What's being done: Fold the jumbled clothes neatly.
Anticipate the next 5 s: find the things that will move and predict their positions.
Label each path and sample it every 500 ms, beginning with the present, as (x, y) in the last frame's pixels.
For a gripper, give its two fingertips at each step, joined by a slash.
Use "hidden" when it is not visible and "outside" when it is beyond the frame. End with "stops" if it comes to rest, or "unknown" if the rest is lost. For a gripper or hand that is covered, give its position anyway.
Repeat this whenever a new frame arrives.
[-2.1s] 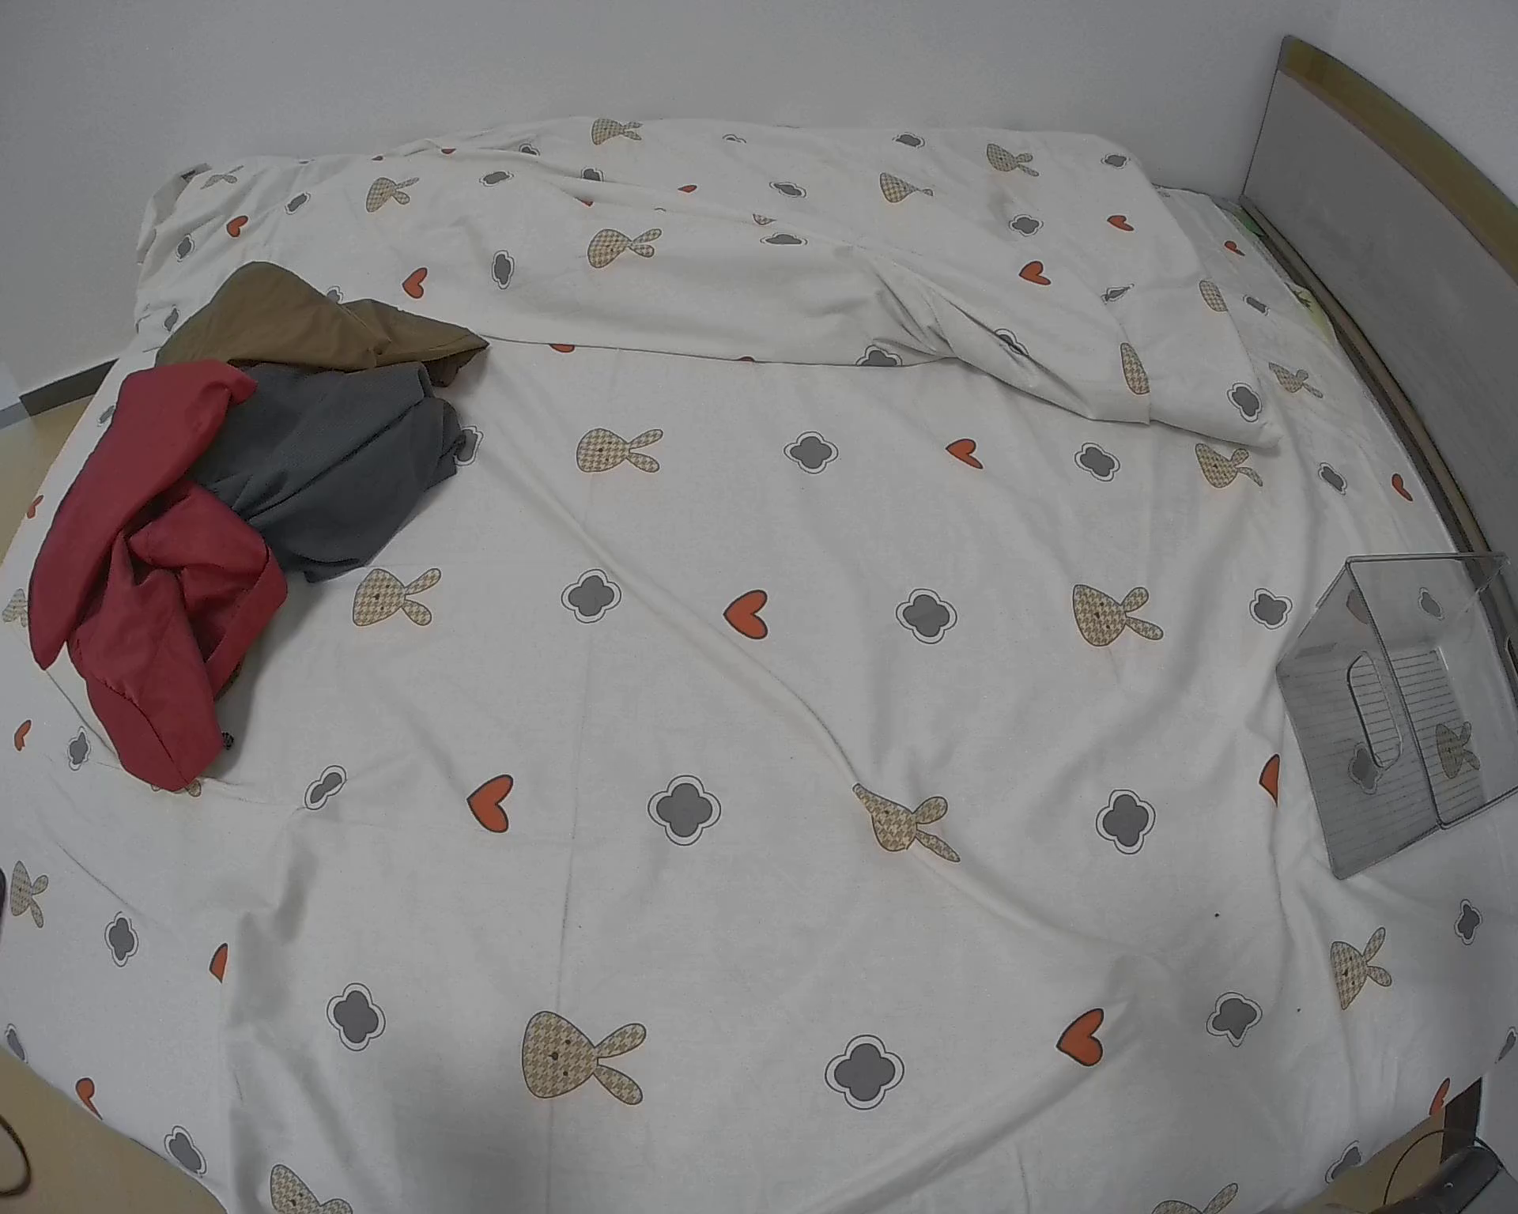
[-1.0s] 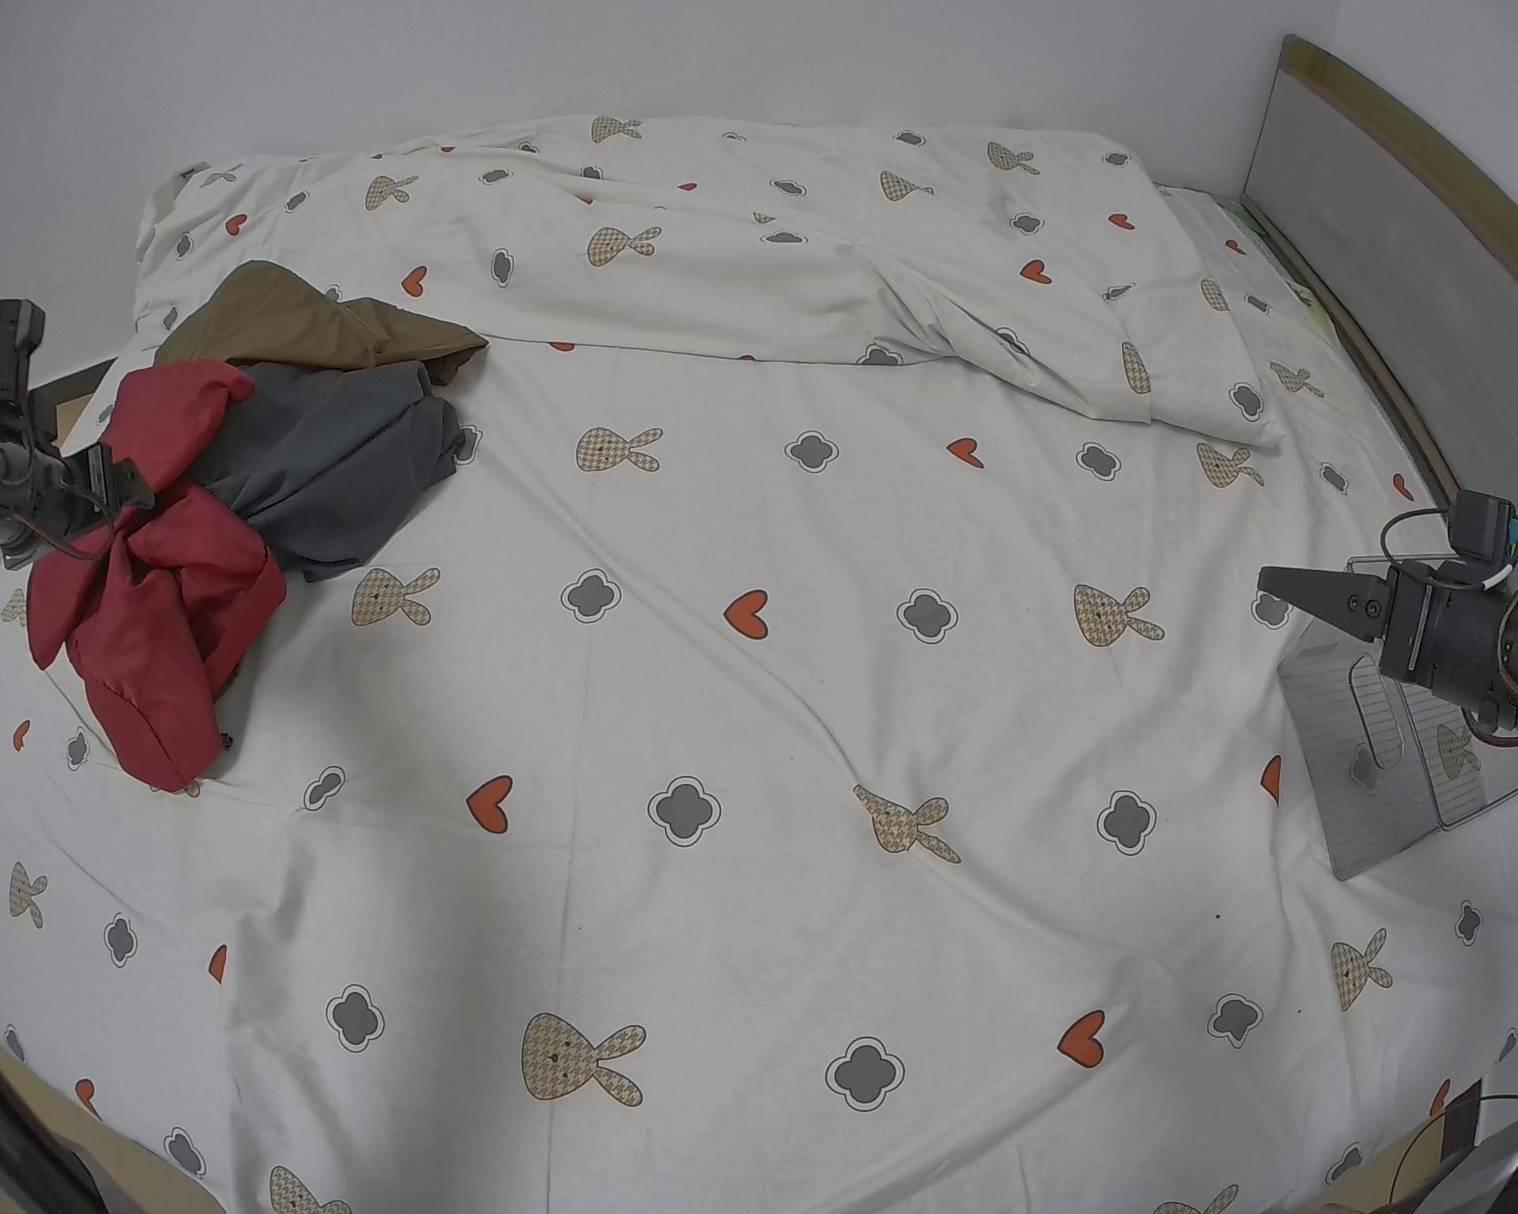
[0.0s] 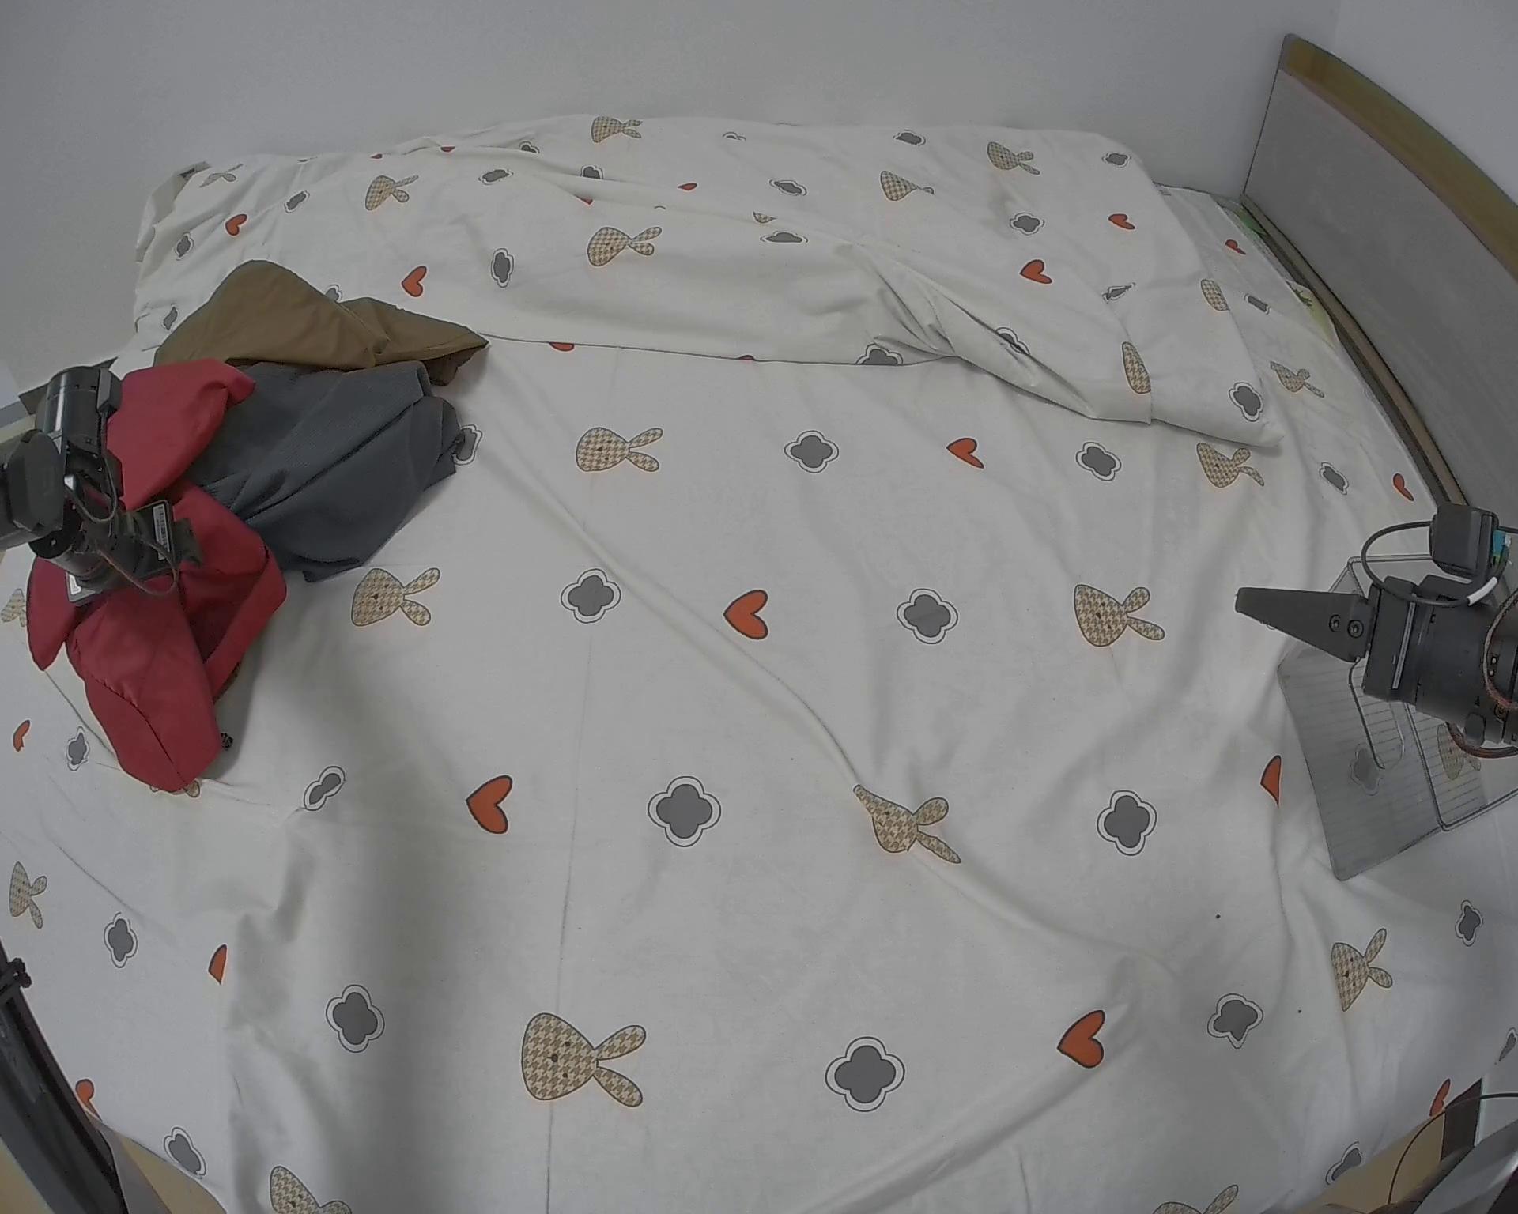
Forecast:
red button-up shirt: (157, 571) (159, 576) (256, 614) (280, 600) (280, 600) (280, 600) (280, 600) (283, 602) (289, 607) (683, 595) (719, 581)
robot's left gripper: (120, 587)/(203, 557) (167, 579)/(171, 577) (287, 430)/(292, 428) (364, 286)/(371, 283) (206, 479)/(330, 448) (209, 580)/(330, 563) (243, 631)/(355, 621) (256, 630)/(336, 626) (350, 577)/(357, 576) (630, 362)/(641, 361) (648, 321)/(660, 318)
robot's right gripper: (1249, 589)/(1312, 608) (1251, 588)/(1314, 606) (1242, 597)/(1305, 612) (1214, 633)/(1281, 639) (1208, 642)/(1275, 645) (1205, 646)/(1272, 648) (1203, 649)/(1271, 651) (1203, 649)/(1271, 650) (1205, 647)/(1272, 648) (1198, 657)/(1267, 655) (1170, 692)/(1243, 682)

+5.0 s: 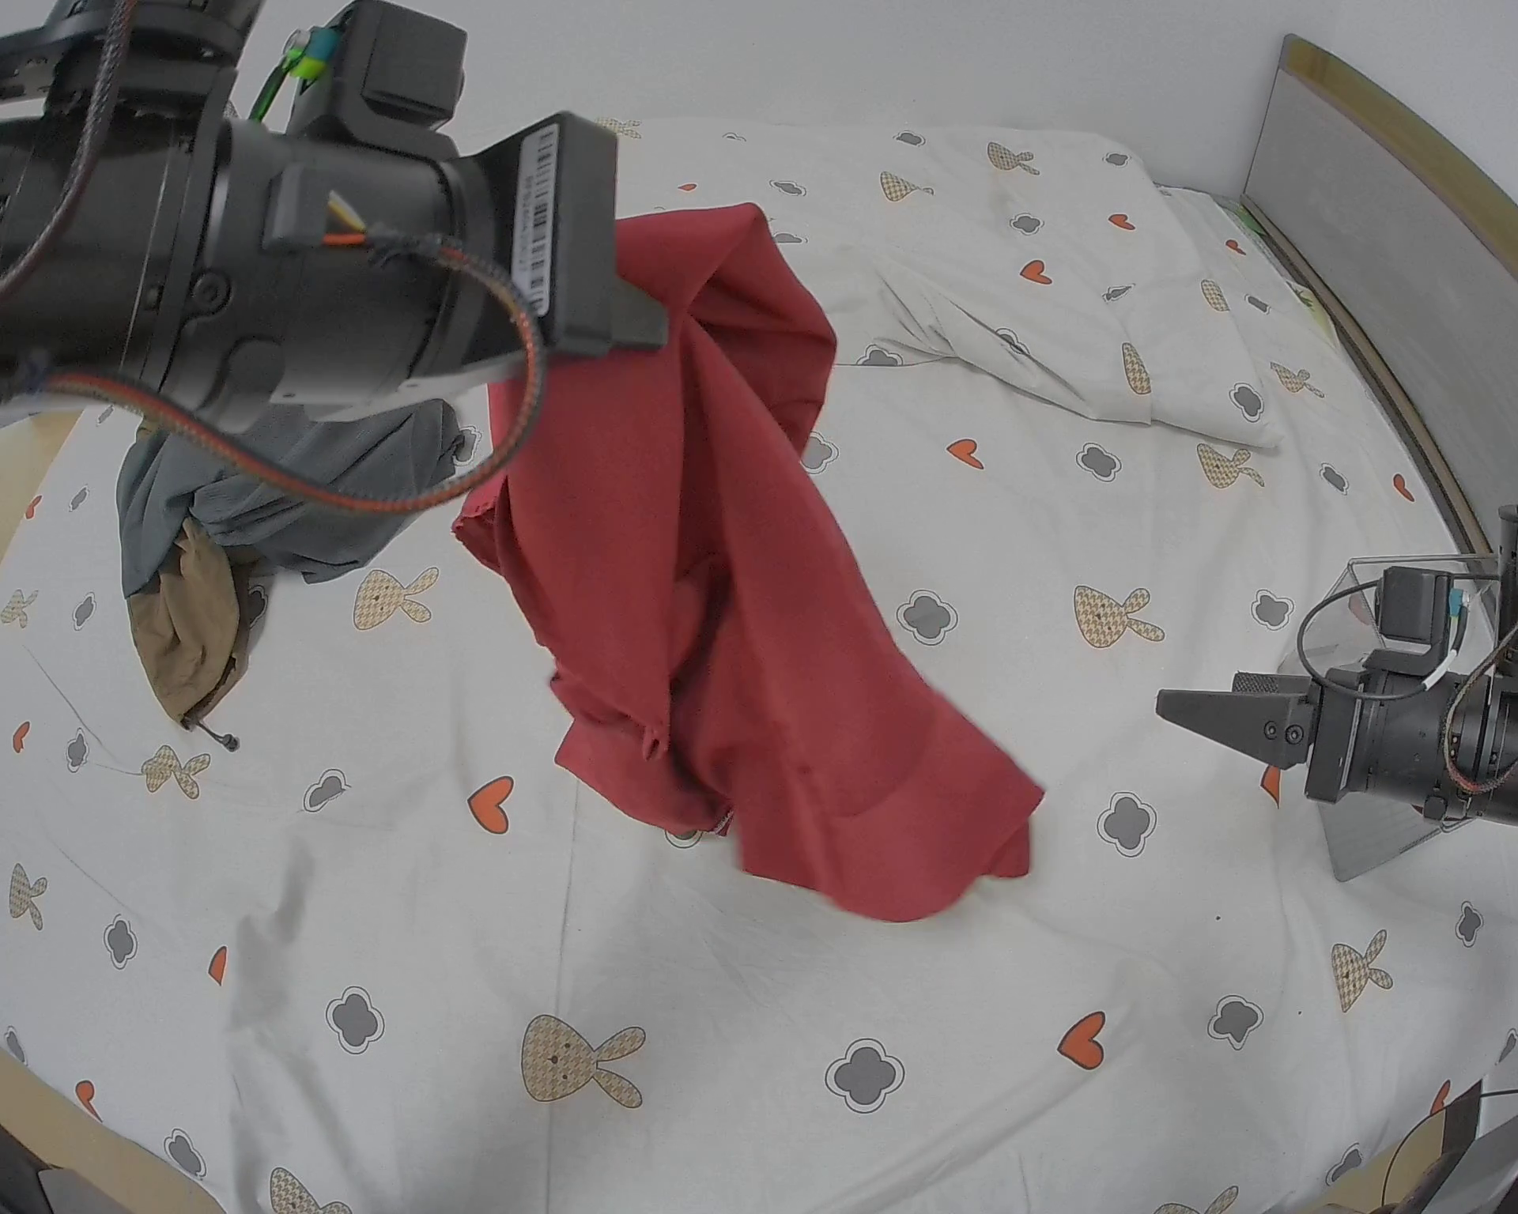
red button-up shirt: (719, 581) (712, 667) (706, 753) (705, 771) (705, 771) (703, 770) (700, 769) (701, 768) (703, 767) (727, 755) (840, 700)
robot's left gripper: (648, 321)/(660, 318) (630, 362)/(689, 352) (463, 359)/(664, 304) (204, 456)/(337, 392) (30, 508)/(75, 436) outside outside outside/(6, 491) outside/(20, 504) outside/(30, 511) (4, 551)/(38, 517)
robot's right gripper: (1170, 692)/(1243, 682) (1128, 746)/(1207, 724) (1007, 902)/(1122, 829) (845, 890)/(956, 863) (817, 836)/(910, 855) (846, 786)/(922, 836) (841, 736)/(909, 799) (879, 702)/(940, 770) (836, 732)/(889, 784) (920, 717)/(924, 723) (1178, 605)/(1182, 610)

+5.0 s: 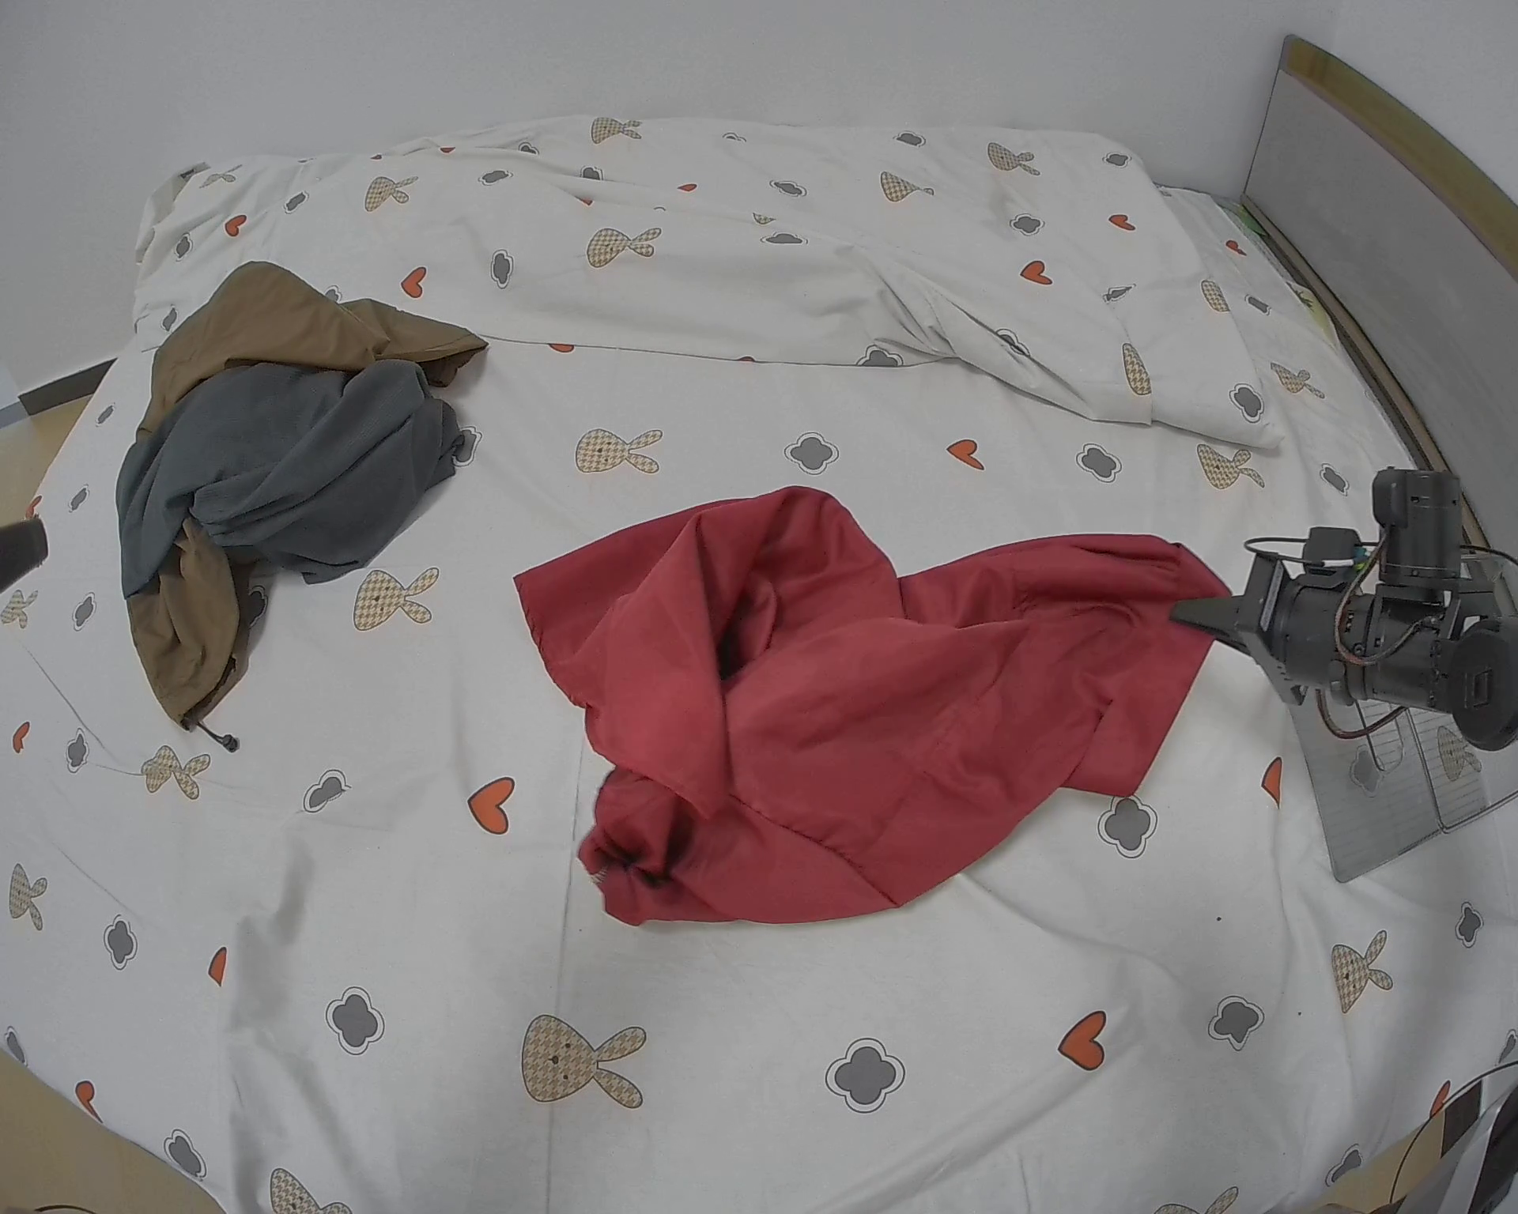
red button-up shirt: (840, 700) (842, 721) (842, 721) (842, 721) (860, 704) (889, 676) (918, 647) (953, 621) (977, 607) (983, 615) (988, 623)
robot's left gripper: (4, 551)/(38, 517) (7, 552)/(42, 518) (10, 556)/(48, 525) (12, 558)/(50, 527) (12, 558)/(50, 527) (13, 559)/(52, 530) (95, 574)/(178, 578) (338, 626)/(480, 680) (570, 755)/(722, 764) (699, 766)/(848, 831) (783, 753)/(916, 836)
robot's right gripper: (1178, 605)/(1182, 610) (1173, 602)/(1234, 650) (1110, 726)/(1168, 782) (1002, 848)/(1069, 896) (955, 817)/(1016, 871) (1034, 754)/(1036, 758) (1276, 486)/(1276, 492) (1340, 427)/(1340, 433) (1406, 376)/(1406, 383) (1417, 361)/(1417, 368) (1452, 337)/(1452, 344)

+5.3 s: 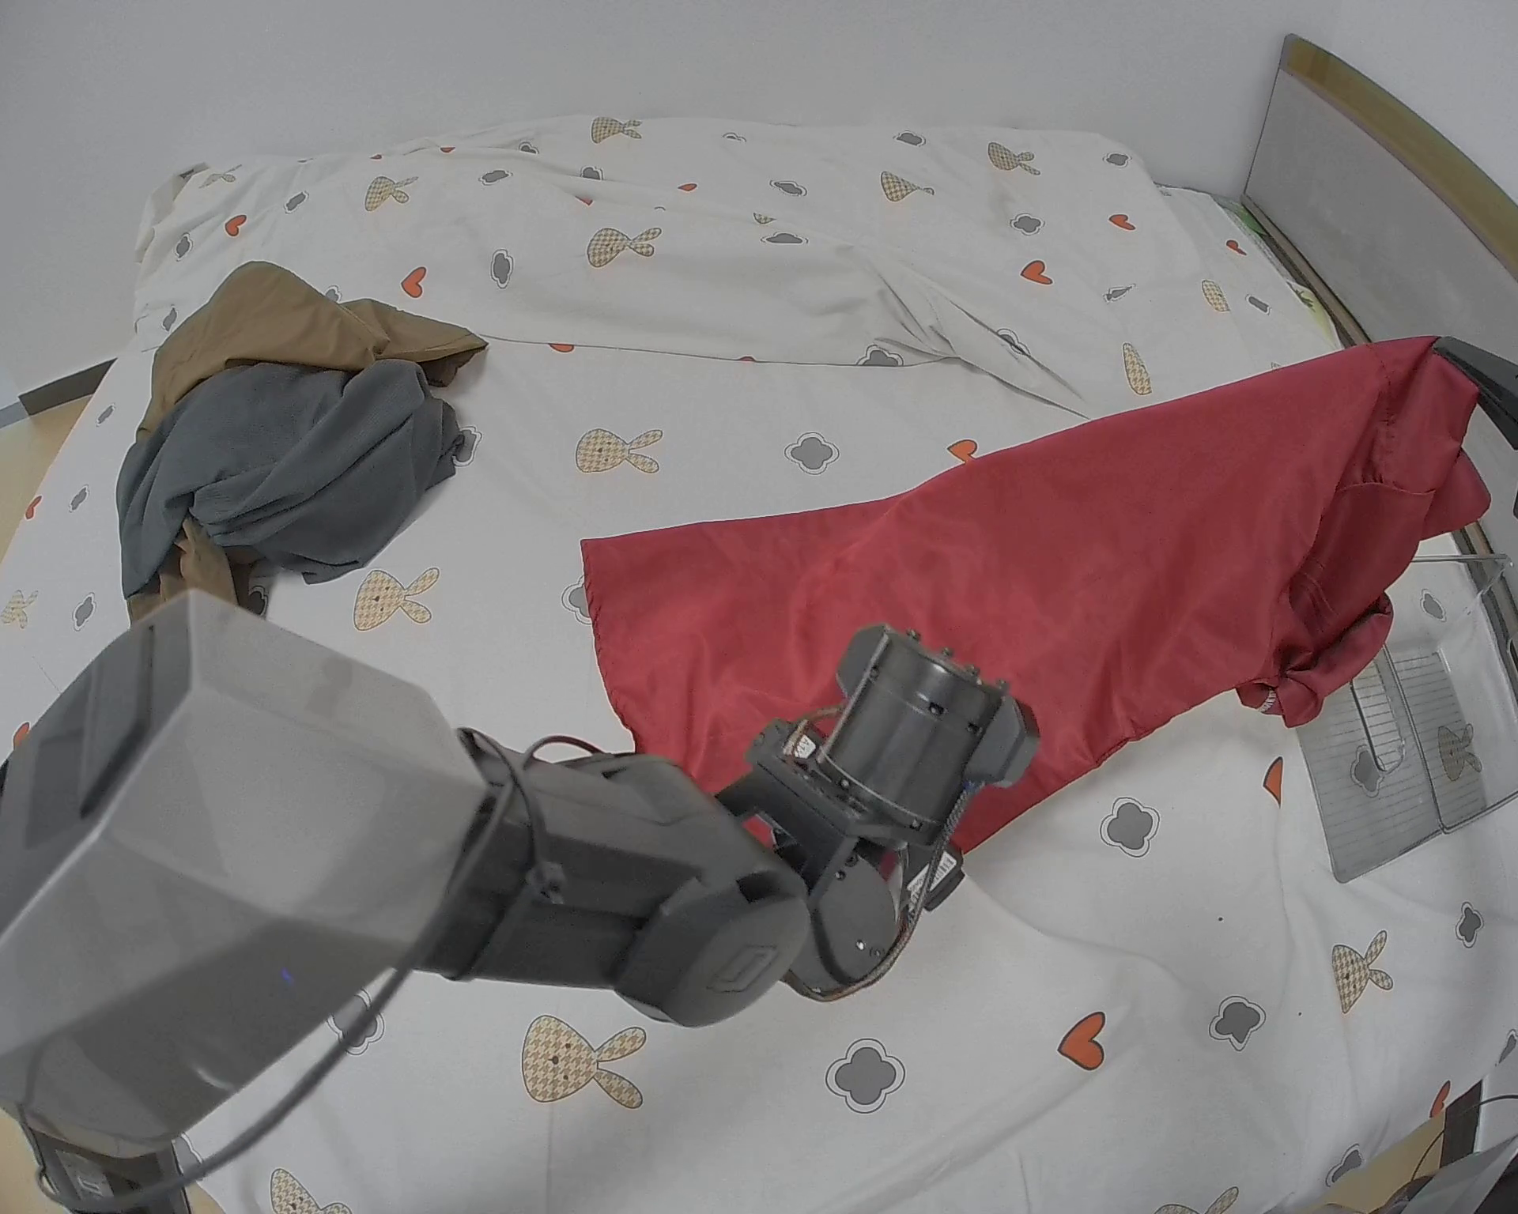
red button-up shirt: (991, 628) (987, 636) (987, 638) (982, 640) (975, 640) (915, 627) (854, 615) (813, 612) (799, 624) (786, 610) (780, 496)
robot's left gripper: (812, 734)/(930, 832) (799, 799)/(894, 904) (784, 819)/(873, 921) (747, 765)/(826, 847) (788, 813)/(792, 818) (720, 619)/(727, 624) (300, 335)/(308, 336) outside (155, 386)/(161, 386) (116, 329)/(121, 328) (29, 248)/(33, 245)
robot's right gripper: (1444, 339)/(1444, 347) (1429, 346)/(1429, 353) (1425, 349)/(1425, 357) (1420, 350)/(1420, 358) (1415, 354)/(1415, 362) (1411, 380)/(1410, 388) (1516, 415)/(1516, 427) outside outside outside outside

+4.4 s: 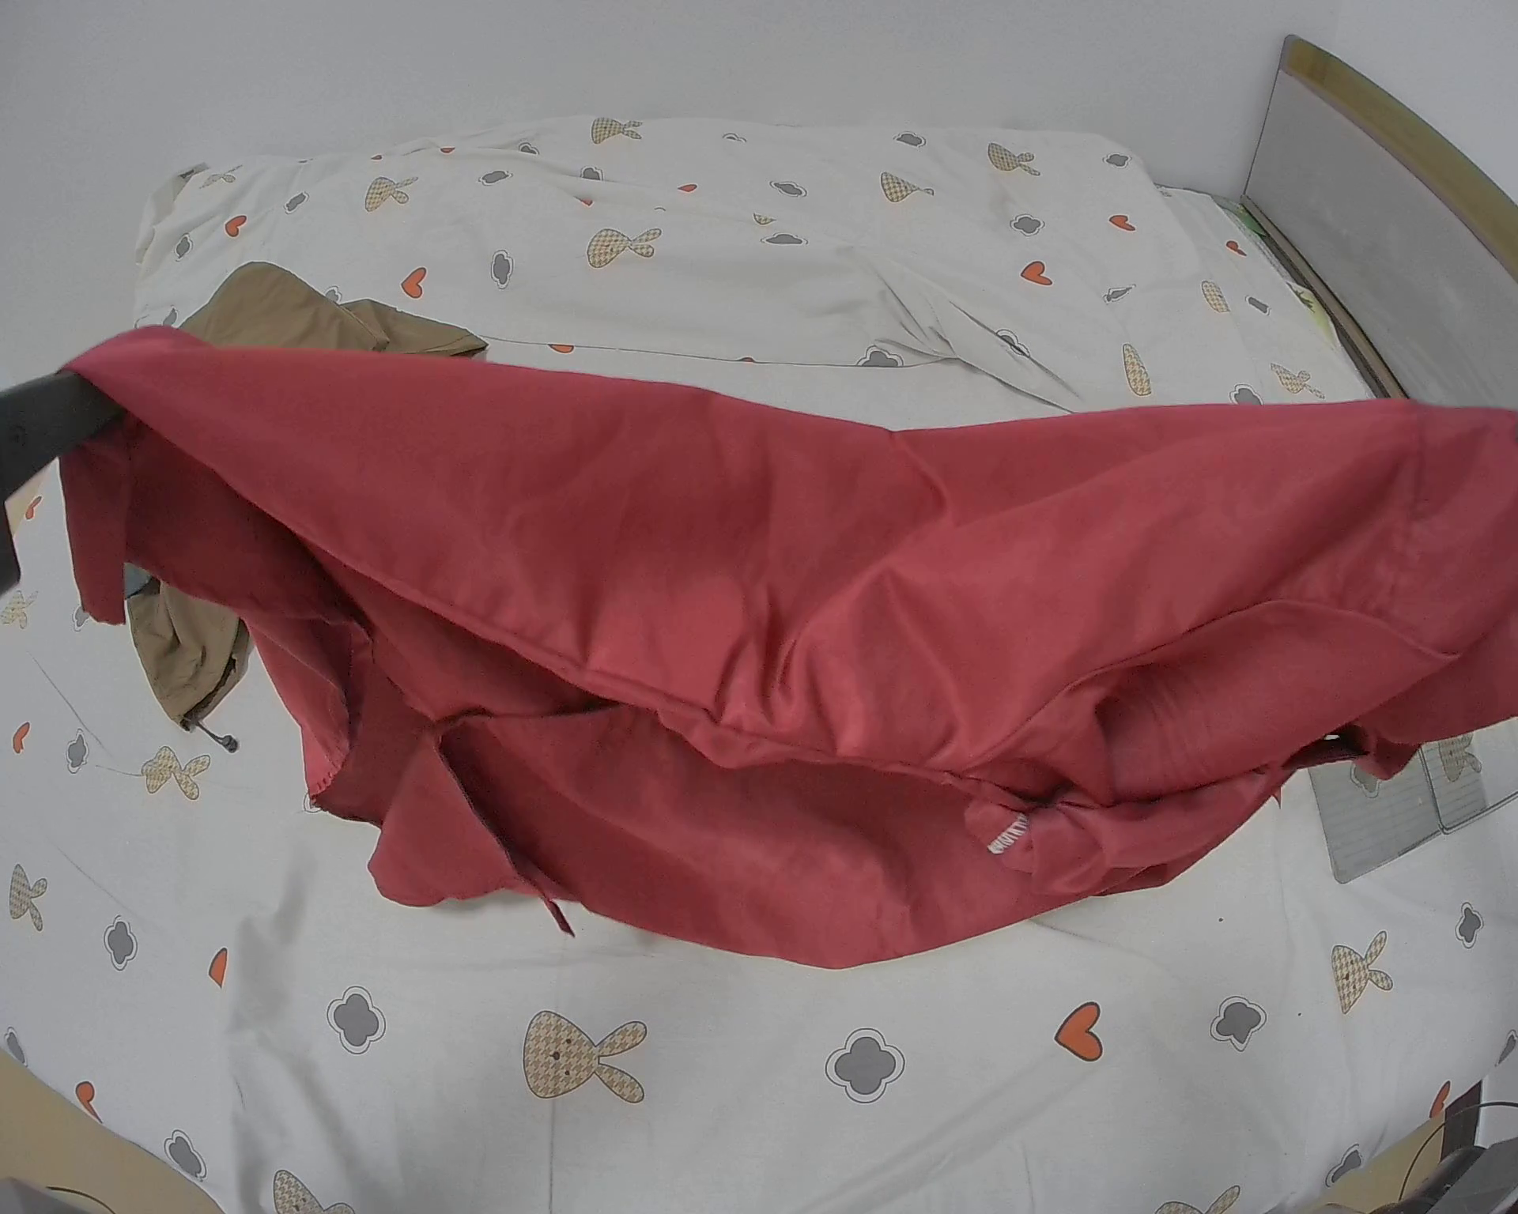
red button-up shirt: (788, 633) (782, 519) (778, 452) (777, 453) (776, 447) (774, 442) (785, 481) (813, 588) (832, 636) (855, 657) (857, 668)
robot's left gripper: (146, 352)/(151, 352) (30, 254)/(33, 251) (45, 194)/(49, 190) (63, 206)/(67, 202) (60, 231)/(64, 228) (34, 312)/(37, 310) (32, 308)/(34, 306) (296, 378)/(304, 378) (444, 382)/(451, 382) (507, 481)/(513, 481) (445, 612)/(553, 629)
robot's right gripper: outside outside outside outside outside outside outside (1425, 324)/(1430, 328) (1265, 345)/(1271, 347) (1185, 373)/(1195, 376) (1095, 416)/(1187, 453)

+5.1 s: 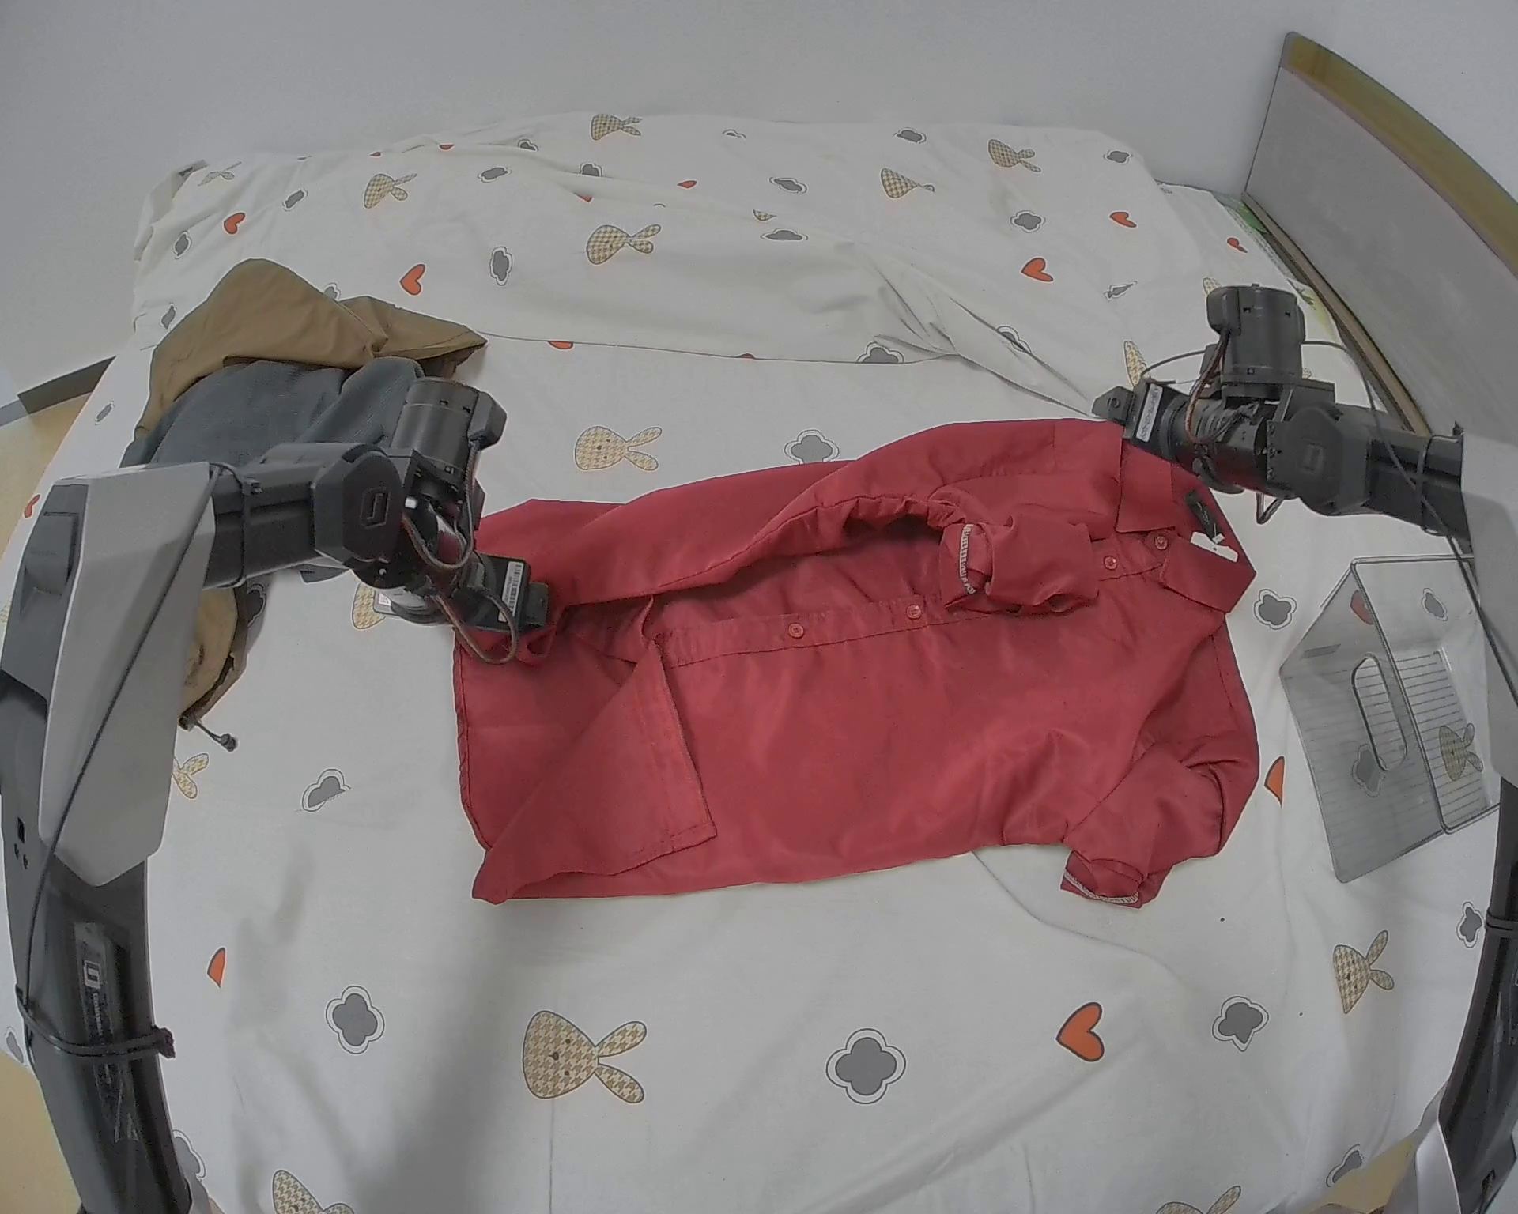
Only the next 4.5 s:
robot's left gripper: (435, 599)/(544, 615) (402, 469)/(515, 454) (370, 593)/(447, 550) (365, 836)/(445, 805) (400, 856)/(500, 857) (522, 712)/(659, 758) (589, 706)/(716, 753) (516, 679)/(636, 723) (434, 645)/(551, 683) (361, 626)/(471, 662)
robot's right gripper: (1104, 396)/(1195, 440) (1154, 357)/(1234, 427) (1250, 566)/(1302, 617) (1234, 720)/(1289, 744) (1221, 738)/(1277, 764) (1215, 744)/(1271, 768) (1219, 740)/(1275, 763) (1219, 739)/(1275, 761) (1209, 752)/(1266, 771) (1207, 753)/(1263, 771)

